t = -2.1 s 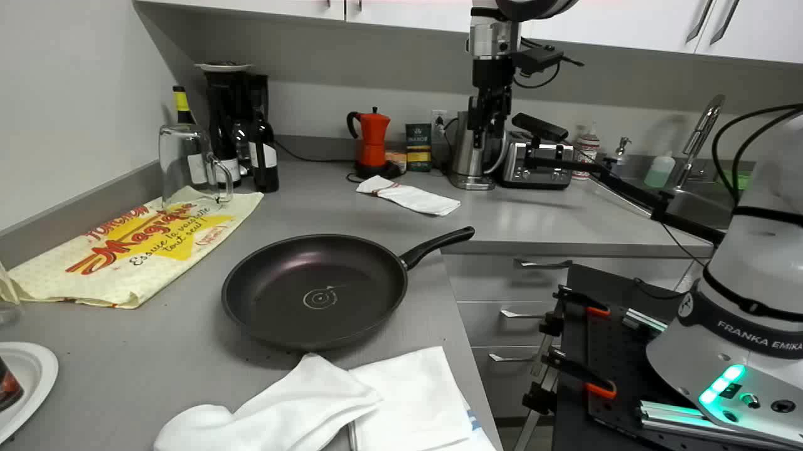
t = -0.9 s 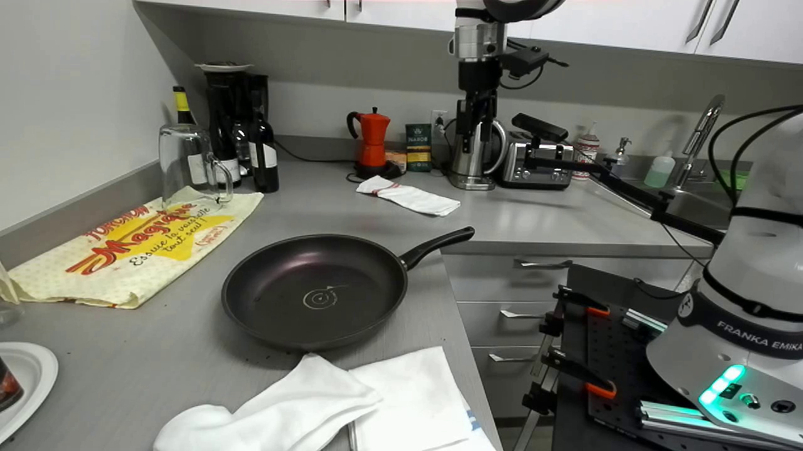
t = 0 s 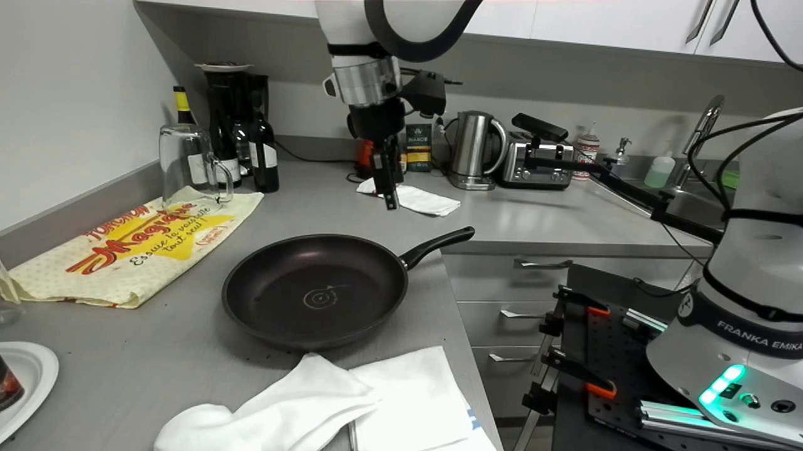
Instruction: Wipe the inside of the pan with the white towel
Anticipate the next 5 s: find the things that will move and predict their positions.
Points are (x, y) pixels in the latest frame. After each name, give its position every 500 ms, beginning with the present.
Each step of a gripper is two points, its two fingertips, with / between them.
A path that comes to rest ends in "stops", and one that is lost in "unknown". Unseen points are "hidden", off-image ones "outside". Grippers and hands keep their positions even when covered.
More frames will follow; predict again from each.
crumpled white towel with blue stripes: (271, 417) (271, 417) (271, 417) (271, 417) (271, 417) (271, 417) (271, 417) (252, 412) (229, 406) (210, 397) (237, 334)
gripper: (399, 184)/(393, 210) (355, 212)/(362, 246) (308, 244)/(325, 279) (265, 279)/(291, 317) (232, 317)/(265, 359) (221, 350)/(257, 396) (245, 389)/(280, 439) (280, 404)/(302, 437) (282, 413)/(288, 422) (252, 373)/(257, 381) (255, 287)/(258, 293)

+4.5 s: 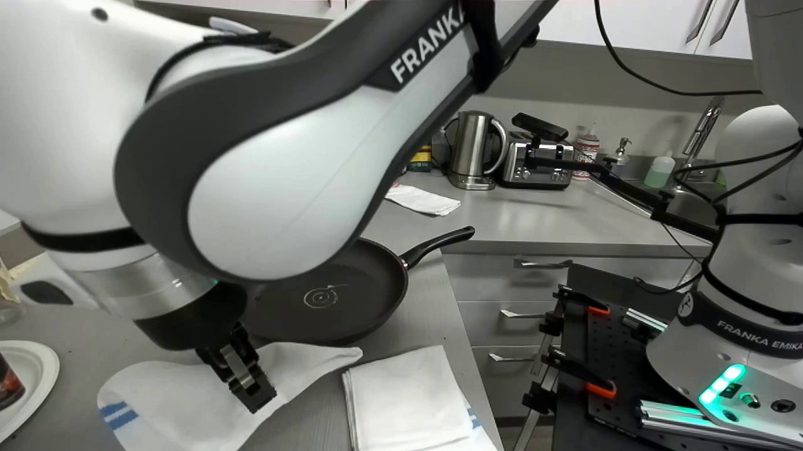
crumpled white towel with blue stripes: (208, 401) (235, 338) (264, 287) (300, 309) (318, 314) (326, 309) (333, 283) (339, 257) (335, 234) (304, 218) (271, 255)
gripper: (254, 378)/(258, 386) (254, 291)/(257, 297) (283, 276)/(285, 282) (312, 308)/(315, 313) (329, 322)/(331, 327) (336, 319)/(338, 324) (345, 289)/(346, 293) (357, 250)/(358, 254) (351, 226)/(351, 229) (321, 195)/(321, 199) (286, 238)/(288, 243)

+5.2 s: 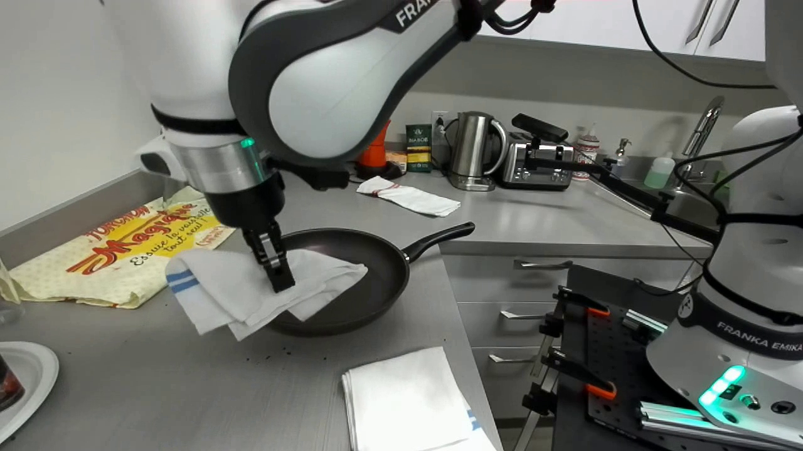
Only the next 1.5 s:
crumpled white towel with blue stripes: (257, 288) (268, 375) (278, 420) (284, 422)
gripper: (280, 274)/(283, 280) (289, 374)/(294, 382) (306, 417)/(312, 424) (286, 397)/(310, 429)

